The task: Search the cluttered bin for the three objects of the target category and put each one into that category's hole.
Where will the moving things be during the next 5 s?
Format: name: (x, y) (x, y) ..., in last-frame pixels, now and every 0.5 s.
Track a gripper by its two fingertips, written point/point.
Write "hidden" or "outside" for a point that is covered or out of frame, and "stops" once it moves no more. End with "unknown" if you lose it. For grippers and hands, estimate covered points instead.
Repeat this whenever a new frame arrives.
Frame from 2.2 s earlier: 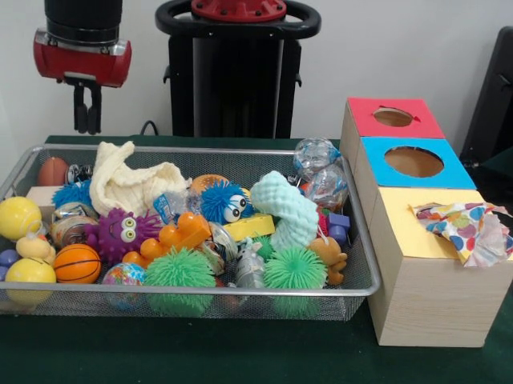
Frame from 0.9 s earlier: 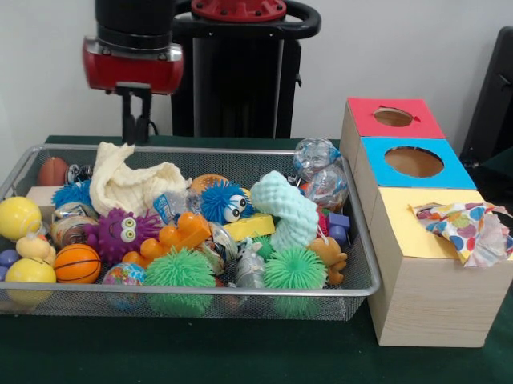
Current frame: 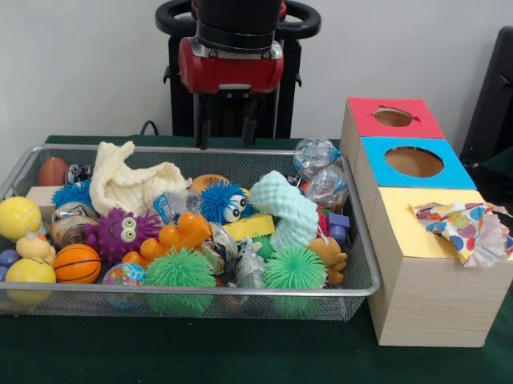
gripper: (239, 145)/(206, 147) (261, 143)/(229, 145) (305, 139)/(274, 140) (366, 143)/(334, 143) (391, 158)/(356, 157) (375, 173)/(337, 172) (352, 187)/(312, 182) (374, 192)/(334, 184) (383, 190)/(343, 183) (376, 184)/(336, 176) (373, 179)/(334, 170)

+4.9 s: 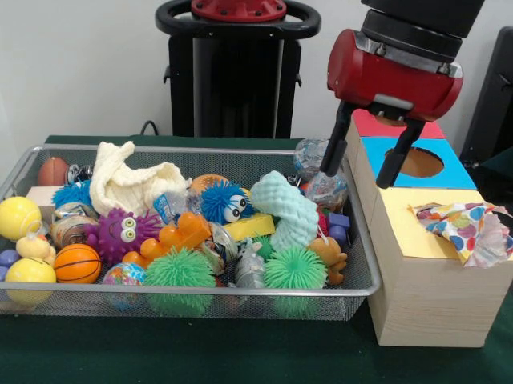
gripper: (371, 180)/(331, 172) (395, 177)/(357, 169) (407, 176)/(369, 168) (385, 161)/(347, 154) (358, 147)/(321, 140) (373, 140)/(336, 132) (417, 138)/(385, 131) (423, 151)/(392, 145) (409, 161)/(379, 155) (384, 166)/(354, 157) (381, 163)/(349, 154)

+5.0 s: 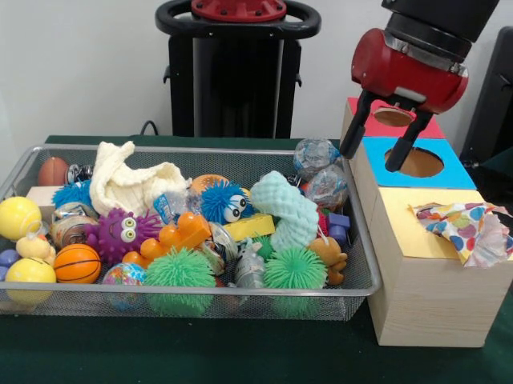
gripper: (381, 163)/(349, 154) (390, 169)/(354, 164) (421, 180)/(385, 179) (459, 183)/(424, 184) (481, 198)/(448, 200) (509, 220)/(476, 223) outside/(489, 229) (508, 227)/(474, 231) (487, 226)/(455, 229) (472, 226)/(442, 228) (451, 226)/(421, 227)

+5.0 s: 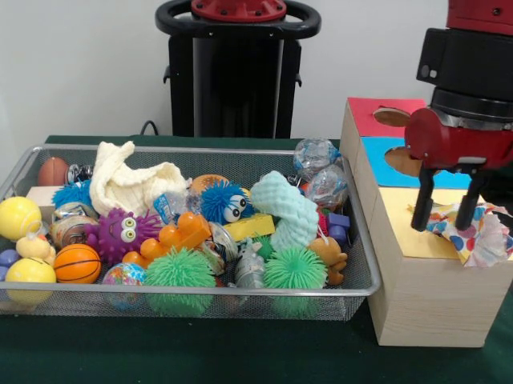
gripper: (449, 226)/(419, 227) (408, 228)/(379, 228) (407, 221)/(378, 222) (435, 213)/(408, 214) (455, 223)/(429, 224) (449, 235)/(421, 235) (446, 236)/(418, 236) (446, 236)/(418, 235) (457, 226)/(428, 225) (489, 224)/(462, 225) outside/(490, 230)

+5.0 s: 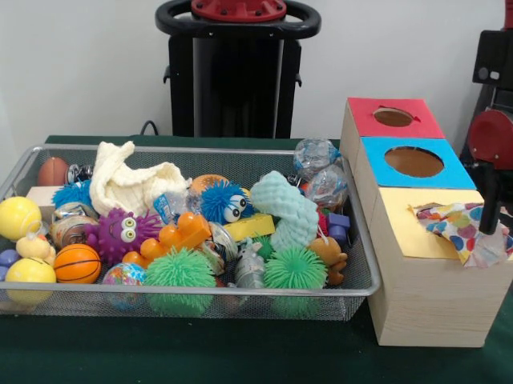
crumpled polka-dot wrapping paper: (467, 230) (467, 225) (450, 215) (448, 210) (451, 208) stops
gripper: outside/(490, 230) (496, 219)/(471, 224) (460, 205)/(435, 210) (439, 186)/(413, 190) (446, 181)/(421, 185) (478, 179)/(456, 184) (481, 178)/(474, 180) (474, 179)/(474, 179) (440, 183)/(440, 183) (444, 191)/(444, 191) (463, 203)/(463, 203)

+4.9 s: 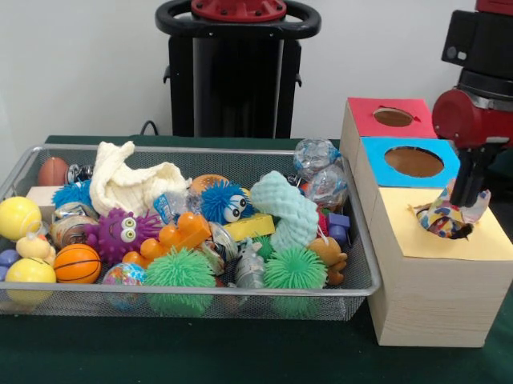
crumpled polka-dot wrapping paper: (453, 209) (453, 209) (453, 209) (453, 209) (453, 209) (449, 206) (440, 198) (444, 201) (453, 208) (461, 218) (461, 218)
gripper: (457, 202)/(457, 202) (463, 215)/(463, 215) (436, 233)/(436, 233) (432, 263)/(432, 263) (433, 250)/(433, 250) (428, 222)/(428, 222) (397, 200)/(397, 200) (408, 207)/(408, 207) (424, 219)/(424, 219) (434, 243)/(434, 243) (434, 244)/(434, 244)

